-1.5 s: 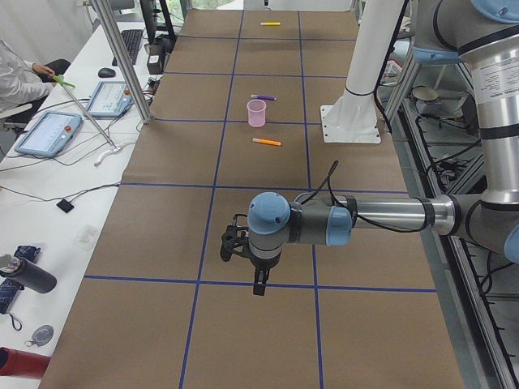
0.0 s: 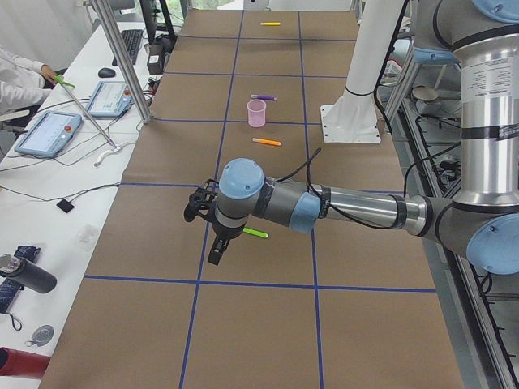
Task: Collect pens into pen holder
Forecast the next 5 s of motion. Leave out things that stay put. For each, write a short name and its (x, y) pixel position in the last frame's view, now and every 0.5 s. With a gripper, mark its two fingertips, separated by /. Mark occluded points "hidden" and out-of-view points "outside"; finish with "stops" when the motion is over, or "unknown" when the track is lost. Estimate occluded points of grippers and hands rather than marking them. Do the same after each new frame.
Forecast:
green pen: (251, 232) (251, 232) (251, 232) (251, 232) (251, 232) (251, 232) (252, 233) (252, 234) (252, 235) (245, 194) hidden
robot's left gripper: (216, 260)/(229, 233) (214, 245)/(227, 221) (225, 247)/(235, 224) (225, 239)/(234, 220) (229, 233)/(235, 221) (231, 232)/(236, 223) (234, 233)/(238, 224) (237, 232)/(240, 225) (241, 232)/(243, 229) (238, 196)/(240, 192) (224, 141)/(227, 138)
robot's right gripper: (251, 3)/outside (251, 8)/(247, 1) (250, 14)/(248, 7) stops

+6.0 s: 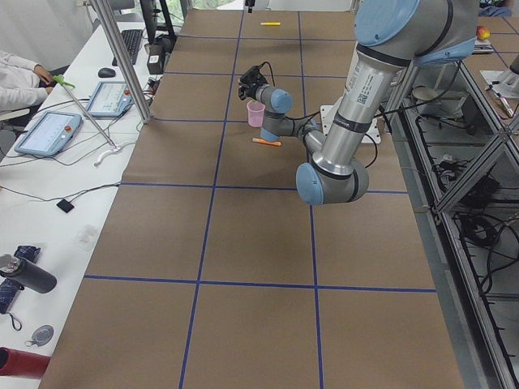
robot's left gripper: (240, 84)/(243, 82) (243, 88)/(247, 85) (245, 89)/(255, 78) (235, 114)/(247, 100) (217, 147)/(229, 130) (209, 195)/(223, 177) (208, 219)/(223, 197) (214, 219)/(229, 196) (217, 216)/(232, 194) stops
robot's right gripper: (248, 14)/(245, 7) (248, 14)/(245, 7) (247, 13)/(245, 7) (246, 19)/(245, 13) (244, 34)/(245, 29) (249, 61)/(251, 54) (252, 82)/(254, 73) (254, 92)/(257, 84) (256, 98)/(258, 92) stops

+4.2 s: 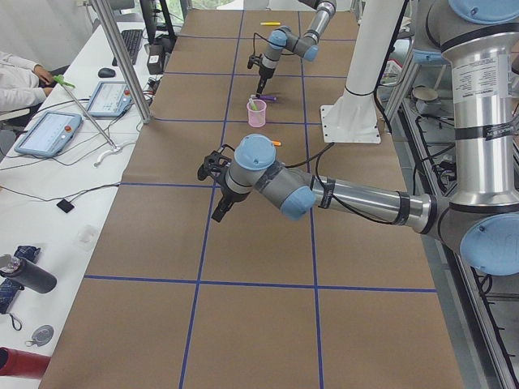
purple pen: (264, 97) (264, 97) (264, 97) (263, 96) (259, 89) (248, 78) (249, 82) (251, 90) (255, 103) (257, 108) (257, 109)
robot's left gripper: (218, 217)/(233, 195) (219, 218)/(234, 196) (220, 219)/(235, 197) (220, 219)/(235, 197) (221, 220)/(236, 198) (220, 221)/(235, 199) (218, 225)/(233, 202) (217, 226)/(231, 204) (217, 227)/(231, 204) (217, 224)/(231, 202) (219, 202)/(232, 181)
robot's right gripper: (257, 98)/(259, 93) (258, 99)/(259, 95) (258, 99)/(259, 96) (258, 99)/(259, 97) (253, 90)/(254, 89) (242, 78)/(243, 77) (244, 81)/(245, 79) (246, 89)/(247, 88) (247, 93)/(248, 90) (247, 92)/(251, 84) (240, 81)/(244, 72)

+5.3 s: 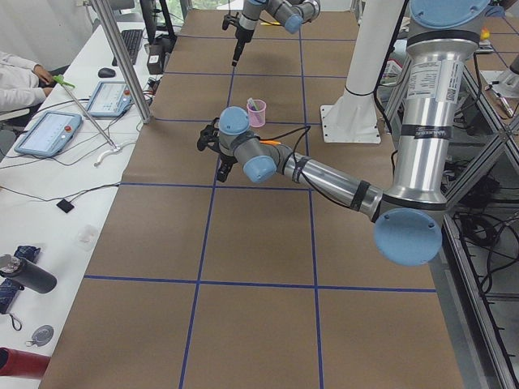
orange pen: (267, 142) (267, 142) (267, 142) (267, 142) (267, 142) (267, 141) (267, 141) (261, 126) (254, 109) (248, 94) (252, 105)
robot's left gripper: (223, 180)/(234, 160) (237, 158)/(245, 141) (251, 143)/(258, 128) (254, 144)/(258, 131) (257, 145)/(260, 138) (259, 143)/(262, 137) (259, 142)/(260, 138) (255, 136)/(257, 134) (249, 106)/(250, 103) (238, 88)/(240, 85) (241, 91)/(244, 88)
robot's right gripper: (233, 68)/(237, 59) (229, 45)/(229, 36) (230, 26)/(228, 19) (233, 22)/(230, 15) stops

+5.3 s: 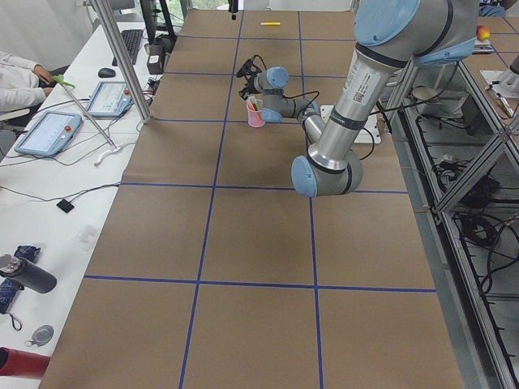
robot's left gripper: (241, 92)/(245, 87) (236, 102)/(247, 88) (219, 134)/(230, 118) (203, 188)/(220, 171) (197, 222)/(218, 203) (200, 228)/(220, 208) (200, 228)/(221, 208) stops
robot's right gripper: (233, 21)/(229, 14) (233, 20)/(230, 13) (243, 13)/(239, 6) (259, 9)/(255, 2) (264, 17)/(261, 10) (267, 22)/(266, 15) (268, 23)/(268, 17) (265, 23)/(265, 18) (264, 26)/(264, 21) stops

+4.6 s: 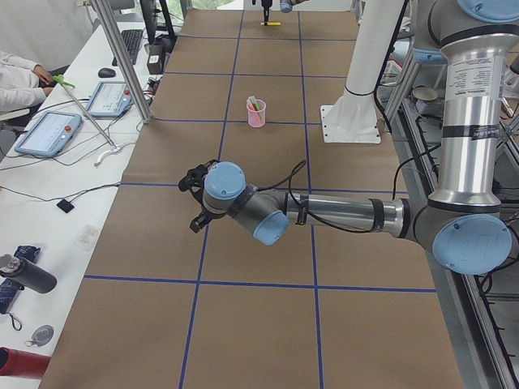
yellow pen: (270, 23) (266, 22) (262, 21) (257, 21) (247, 26) (237, 32) (228, 40) (225, 62) (235, 77) (245, 92) (252, 104)
robot's left gripper: (200, 226)/(221, 207) (205, 226)/(226, 207) (207, 227)/(227, 208) (210, 241)/(230, 221) (219, 278)/(232, 251) (238, 296)/(244, 267) (242, 292)/(248, 263) stops
robot's right gripper: (265, 26)/(264, 23) (265, 26)/(265, 24) (263, 25)/(263, 24) (250, 19)/(249, 18) (239, 14)/(239, 13) (232, 18)/(232, 18) (221, 38)/(221, 37) (218, 61)/(219, 61) (224, 74)/(225, 73) (238, 88)/(239, 87) (241, 91)/(243, 88)

